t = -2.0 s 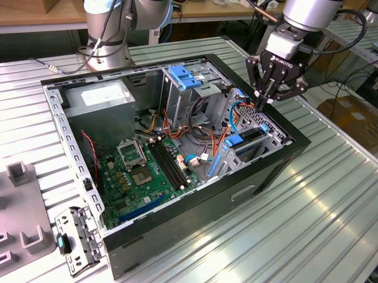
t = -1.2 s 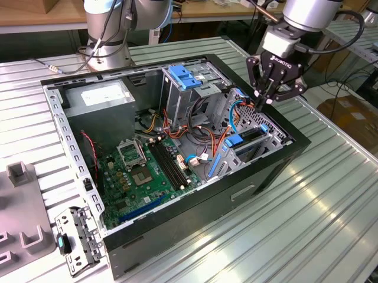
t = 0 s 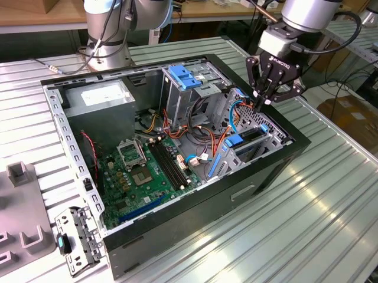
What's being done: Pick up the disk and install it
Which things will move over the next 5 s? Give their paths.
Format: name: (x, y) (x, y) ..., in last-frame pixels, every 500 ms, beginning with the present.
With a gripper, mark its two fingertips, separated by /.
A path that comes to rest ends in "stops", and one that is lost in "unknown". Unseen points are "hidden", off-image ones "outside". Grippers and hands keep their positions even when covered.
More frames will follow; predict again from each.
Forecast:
gripper: (258, 107)/(260, 108) (258, 107)/(260, 109) (256, 109)/(258, 111) (256, 111)/(259, 112) (258, 113)/(261, 115) stops

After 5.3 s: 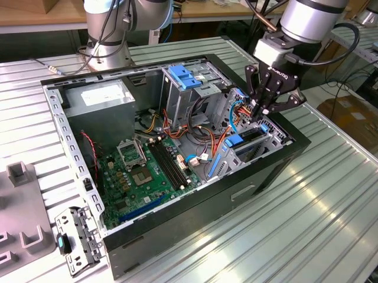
gripper: (257, 115)/(259, 117) (256, 117)/(258, 119) (256, 117)/(258, 119) (257, 117)/(259, 119) (256, 117)/(258, 119) (256, 119)/(258, 121) (256, 120)/(258, 122) (256, 122)/(259, 124) stops

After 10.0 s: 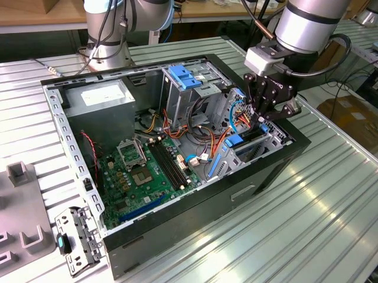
gripper: (256, 124)/(256, 124) (254, 125)/(254, 125) (254, 124)/(254, 125) (256, 121)/(256, 121) (256, 119)/(256, 120) (258, 114)/(258, 115) (256, 108)/(257, 109) (253, 103)/(253, 103) (248, 94)/(248, 94) (247, 94)/(247, 94) (248, 97)/(250, 98)

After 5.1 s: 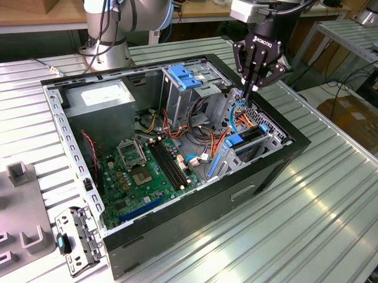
gripper: (248, 97)/(251, 99) (247, 96)/(252, 100) (248, 96)/(253, 99) (247, 95)/(252, 98) (249, 98)/(254, 102) (248, 102)/(253, 105) (249, 104)/(252, 105) (248, 107)/(250, 108) (246, 107)/(248, 108) (249, 111)/(251, 112) (246, 110)/(248, 112)

